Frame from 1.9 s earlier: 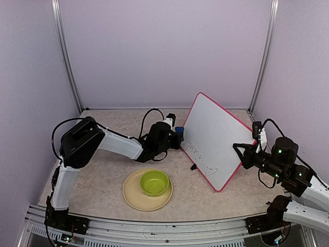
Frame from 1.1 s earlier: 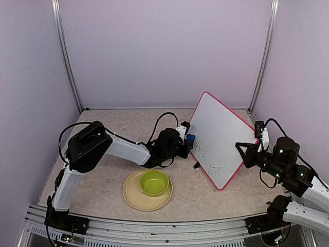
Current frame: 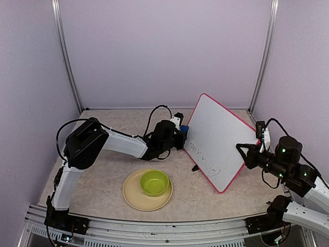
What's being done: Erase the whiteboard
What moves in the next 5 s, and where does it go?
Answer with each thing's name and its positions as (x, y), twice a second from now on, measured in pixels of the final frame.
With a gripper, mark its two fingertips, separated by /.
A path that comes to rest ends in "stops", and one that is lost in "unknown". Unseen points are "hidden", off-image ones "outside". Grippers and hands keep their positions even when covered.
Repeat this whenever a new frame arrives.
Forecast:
blue eraser: (184, 132) (189, 136) (196, 144) (187, 138) (187, 138) (188, 139) (191, 143) (191, 145) (191, 146) (191, 148) (194, 149)
robot's left gripper: (182, 133)/(186, 134) (186, 136)/(189, 137) (197, 148)/(200, 150) (180, 136)/(184, 137) (187, 141)/(191, 142) (185, 140)/(189, 141) (187, 142)/(190, 143) (190, 146)/(194, 148) (182, 141)/(186, 142) (189, 148)/(193, 150) (193, 151)/(197, 152)

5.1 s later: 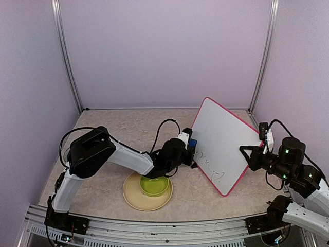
blue eraser: (192, 146) (187, 142) (196, 147) (195, 146) (192, 143) (199, 151) (194, 145) (190, 139) (189, 144) (193, 137) (192, 143)
robot's left gripper: (189, 147)/(193, 148) (185, 143)/(188, 144) (194, 148)/(198, 150) (189, 144)/(193, 145) (190, 144)/(193, 146) (196, 152)/(200, 154) (188, 140)/(192, 141) (188, 141)/(192, 142) (187, 145)/(190, 147) (192, 137)/(195, 138) (189, 148)/(193, 149)

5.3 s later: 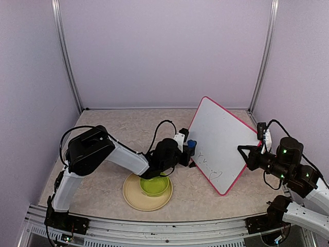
pink-framed whiteboard: (222, 146) (221, 146) (220, 146) (219, 146) (219, 146) (218, 146) (219, 146) (219, 146) (220, 145) (217, 143) (214, 142)
blue eraser: (191, 147) (195, 142) (194, 149) (196, 146) (195, 150) (195, 151) (195, 149) (193, 145) (191, 142) (189, 150) (177, 139)
robot's left gripper: (190, 148)/(193, 149) (195, 140)/(199, 142) (191, 152)/(195, 153) (195, 146)/(198, 148) (193, 152)/(196, 154) (195, 146)/(198, 148) (192, 155)/(196, 156) (194, 136)/(197, 137) (188, 144)/(192, 145) (188, 151)/(191, 152) (174, 140)/(178, 140)

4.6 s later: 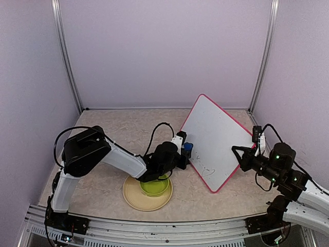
pink-framed whiteboard: (215, 143) (214, 142) (209, 137) (207, 134) (209, 134) (212, 137) (214, 138) stops
blue eraser: (188, 150) (175, 137) (176, 135) (177, 135) (177, 137) (178, 138) (181, 139) (187, 140) (191, 143) (192, 144) (194, 145)
robot's left gripper: (186, 151)/(190, 152) (173, 138)/(177, 138) (172, 135)/(176, 136) (177, 137)/(180, 138) (174, 139)/(178, 139) (175, 139)/(179, 140) (179, 140)/(183, 141) (185, 141)/(188, 142) (190, 145)/(194, 146) (178, 134)/(182, 134) (178, 137)/(182, 138)
robot's right gripper: (233, 147)/(235, 147) (232, 147)/(234, 147) (225, 140)/(227, 139) (222, 136)/(224, 136) (225, 137)/(227, 137) (228, 139)/(230, 138) stops

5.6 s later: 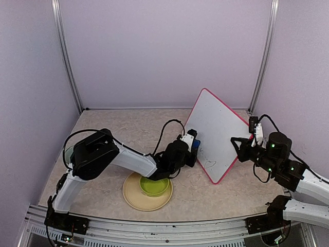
blue eraser: (195, 147) (189, 141) (182, 136) (189, 144) (196, 150) (199, 152) (202, 154) (194, 146) (192, 144) (200, 152) (204, 157)
robot's left gripper: (193, 148)/(197, 149) (199, 150)/(202, 152) (178, 135)/(182, 136) (187, 145)/(191, 146) (195, 152)/(199, 154) (198, 153)/(201, 155) (203, 156)/(207, 159) (185, 143)/(189, 145) (189, 143)/(193, 145) (198, 153)/(202, 155) (203, 158)/(207, 161)

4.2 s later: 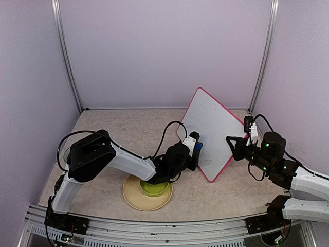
pink-framed whiteboard: (211, 134) (210, 134) (210, 134) (209, 133) (209, 133) (210, 133) (211, 134) (211, 134) (213, 135) (217, 136) (218, 137)
blue eraser: (197, 150) (202, 154) (206, 159) (211, 164) (215, 167) (207, 157) (200, 149) (201, 152) (203, 155) (207, 157) (206, 158)
robot's left gripper: (195, 150)/(199, 152) (201, 157)/(205, 159) (205, 160)/(208, 162) (209, 164)/(213, 166) (215, 169)/(218, 172) (208, 157)/(212, 159) (194, 148)/(198, 150) (196, 152)/(200, 154) (200, 156)/(204, 158) (204, 157)/(207, 159) (202, 158)/(206, 160)
robot's right gripper: (226, 138)/(228, 138) (227, 138)/(228, 137) (226, 137)/(228, 137) (225, 137)/(227, 136) (225, 137)/(227, 136) (226, 136)/(228, 136) (225, 136)/(227, 136) (226, 137)/(228, 136) (228, 137)/(230, 137) (233, 139)/(235, 139) (234, 140)/(236, 140)

